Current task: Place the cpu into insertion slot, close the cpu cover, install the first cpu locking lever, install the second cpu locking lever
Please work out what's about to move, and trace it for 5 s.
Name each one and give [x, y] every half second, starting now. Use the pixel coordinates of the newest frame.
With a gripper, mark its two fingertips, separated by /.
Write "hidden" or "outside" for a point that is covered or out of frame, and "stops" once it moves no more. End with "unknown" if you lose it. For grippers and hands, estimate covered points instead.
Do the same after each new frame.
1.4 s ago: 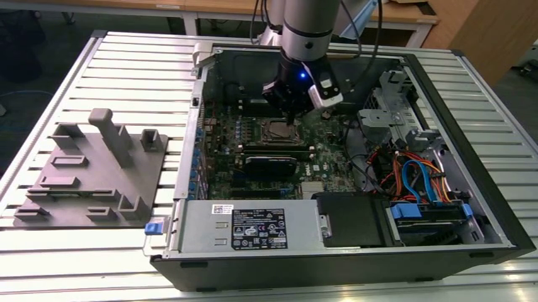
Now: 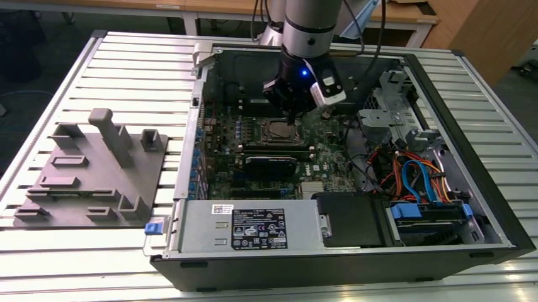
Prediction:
gripper: [290, 128]/[290, 128] [290, 128]/[290, 128] [290, 129]/[290, 129] [290, 129]/[290, 129] [290, 129]/[290, 129] [288, 131]/[288, 131] [288, 137]/[288, 137] [286, 140]/[286, 140] [284, 142]/[283, 142] [274, 143]/[274, 143] [268, 145]/[268, 145]

